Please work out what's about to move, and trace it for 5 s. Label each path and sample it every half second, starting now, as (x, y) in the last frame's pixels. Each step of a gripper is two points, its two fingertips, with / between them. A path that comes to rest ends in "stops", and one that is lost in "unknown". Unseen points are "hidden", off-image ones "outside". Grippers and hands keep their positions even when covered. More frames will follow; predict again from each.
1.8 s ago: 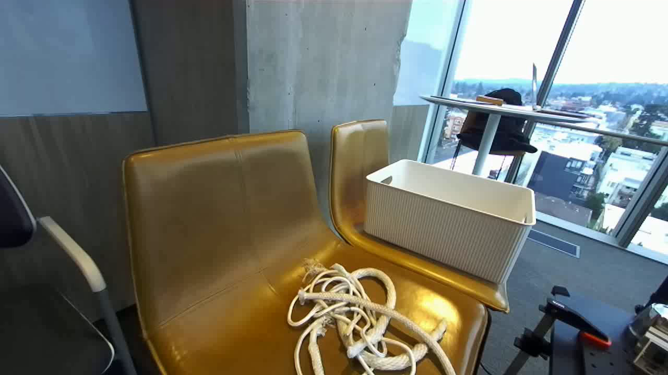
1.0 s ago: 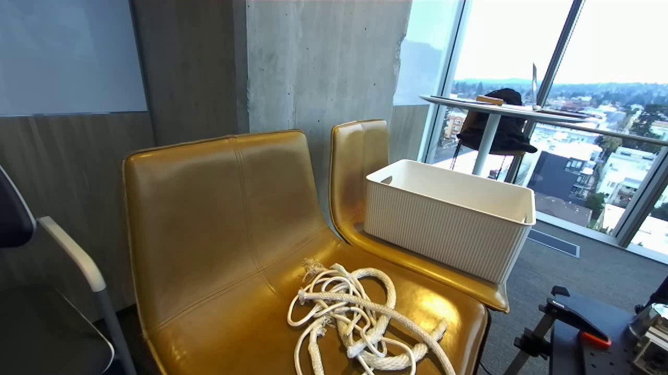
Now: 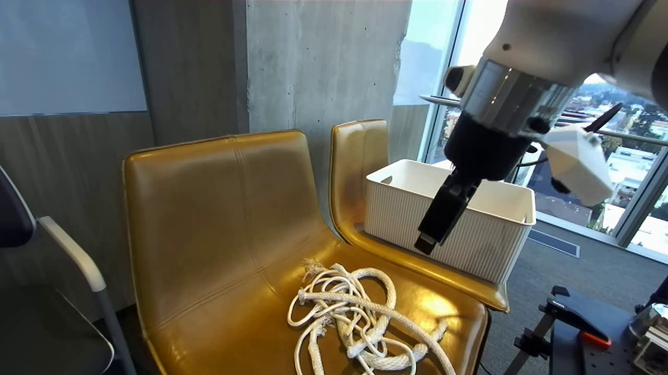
long thick white rope: (374, 331) (374, 332) (375, 332) (376, 330) (377, 302) (379, 273) (378, 233) (411, 121) (440, 79) (460, 103) (479, 143)
gripper: (443, 217)/(422, 248) (426, 268)/(406, 301) (421, 294)/(403, 329) (406, 307)/(395, 325) (396, 316)/(394, 319) (391, 270)/(388, 274) (383, 129)/(380, 131) outside outside outside (479, 100)/(477, 102)

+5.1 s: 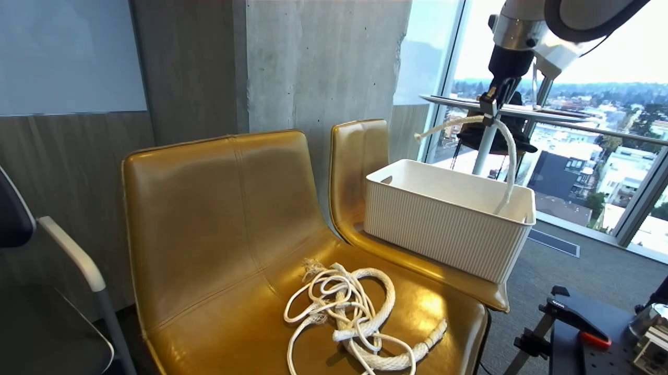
long thick white rope: (484, 154) (481, 171) hidden hidden hidden hidden hidden hidden hidden hidden hidden
gripper: (489, 121)/(487, 122) (488, 157)/(486, 158) (478, 152)/(472, 158) (455, 149)/(443, 168) (412, 208)/(408, 245) (401, 274)/(410, 330) (390, 310)/(403, 370) (359, 298)/(365, 351) (367, 306)/(371, 353) (369, 327)/outside (371, 348)/outside

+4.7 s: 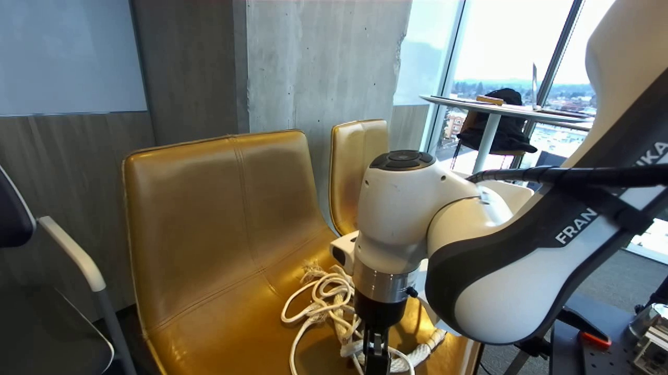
coiled thick white rope: (383, 330) (381, 319) (379, 307) (380, 240) (384, 138) (421, 69) (449, 44) (464, 92) hidden hidden hidden
thin white cord: (337, 318) (338, 315) (340, 313) (344, 281) (351, 229) (383, 178) (402, 158) (414, 184) (399, 226) (390, 243) (390, 243)
gripper: (370, 333)/outside (369, 352)/(369, 370) (366, 345)/(366, 345) (373, 260)/(373, 260) (387, 130)/(387, 130) (425, 63)/(425, 63) (454, 33)/(454, 33) (466, 83)/(466, 83) (482, 122)/(478, 128) (463, 114)/(454, 128) (415, 147)/(419, 174)

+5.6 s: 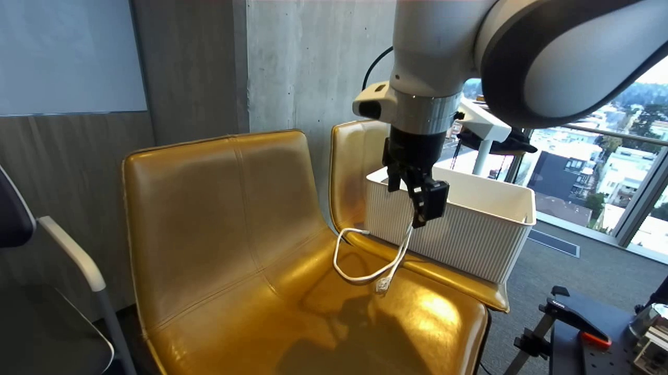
thin white cord: (390, 243) (390, 243) (391, 242) (392, 242) (392, 242) (392, 242) (392, 242) (398, 227) (407, 200) (416, 173) (435, 151)
gripper: (394, 190)/(417, 222) (380, 198)/(408, 225) (387, 189)/(416, 210) (389, 195)/(419, 215) (390, 199)/(421, 220) (406, 209)/(437, 228) (406, 210)/(427, 223) (409, 221)/(412, 223) (408, 202)/(409, 203) (427, 122)/(428, 123) (464, 85)/(465, 86)

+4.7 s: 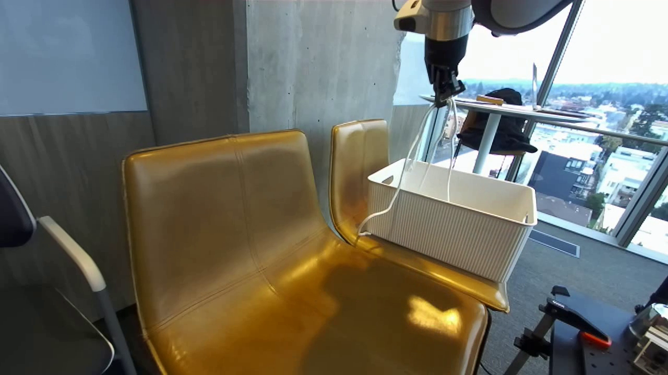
thin white cord: (419, 165) (443, 145) (459, 114) (467, 77) (468, 101) (468, 140) (457, 190) hidden hidden hidden hidden
gripper: (439, 104)/(440, 105) (473, 72)/(473, 73) (489, 19)/(489, 20) outside (491, 11)/(491, 12) (484, 67)/(484, 68) (474, 87)/(477, 98) (470, 96)/(475, 119) (464, 102)/(468, 123) (448, 136)/(450, 153) (447, 169)/(448, 184)

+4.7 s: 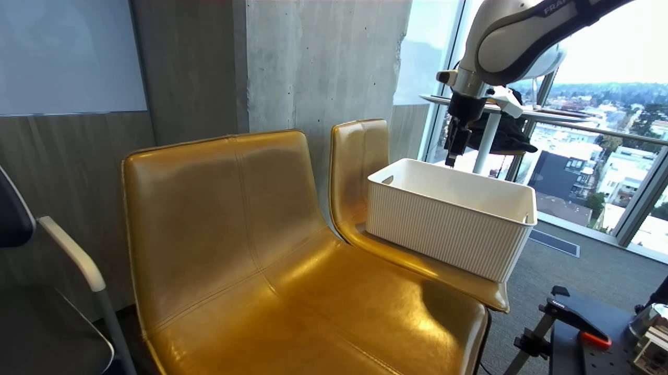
thin white cord: hidden hidden hidden hidden hidden hidden hidden hidden hidden (448, 181) (439, 143)
gripper: (448, 149)/(449, 165) (445, 184)/(446, 199) (444, 207)/(447, 224) (440, 220)/(448, 240) (446, 221)/(455, 241) (448, 226)/(458, 246) (451, 237)/(456, 248) (453, 241)/(453, 241) (450, 217)/(450, 217) (450, 169)/(450, 169) (446, 112)/(446, 112)

